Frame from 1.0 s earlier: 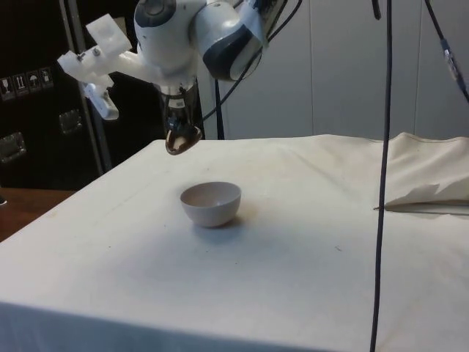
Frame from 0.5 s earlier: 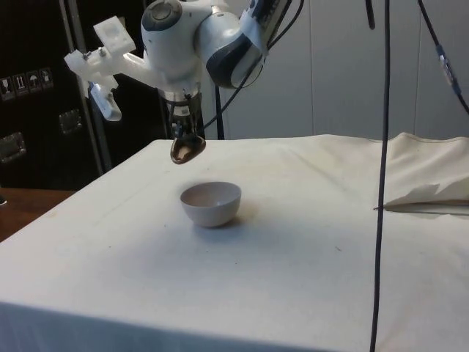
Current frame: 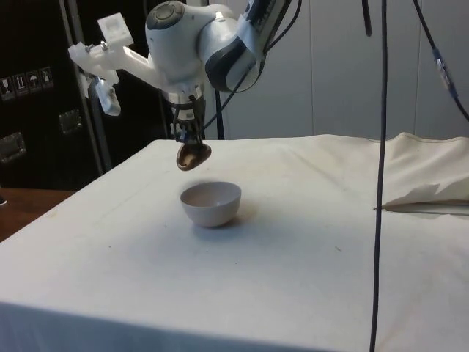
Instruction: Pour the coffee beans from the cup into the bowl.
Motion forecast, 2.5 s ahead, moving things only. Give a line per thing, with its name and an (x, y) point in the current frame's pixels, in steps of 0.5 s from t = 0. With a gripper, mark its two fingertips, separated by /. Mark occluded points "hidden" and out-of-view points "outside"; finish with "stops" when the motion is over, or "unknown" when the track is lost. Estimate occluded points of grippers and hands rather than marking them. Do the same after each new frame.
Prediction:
small brown metallic cup: (193, 156) (196, 162) (197, 168) (198, 173) stops
robot gripper: (193, 150)/(197, 146) (197, 155)/(201, 151) (198, 160)/(202, 157) (198, 166)/(203, 162) (194, 168)/(205, 156) (190, 160)/(203, 143)

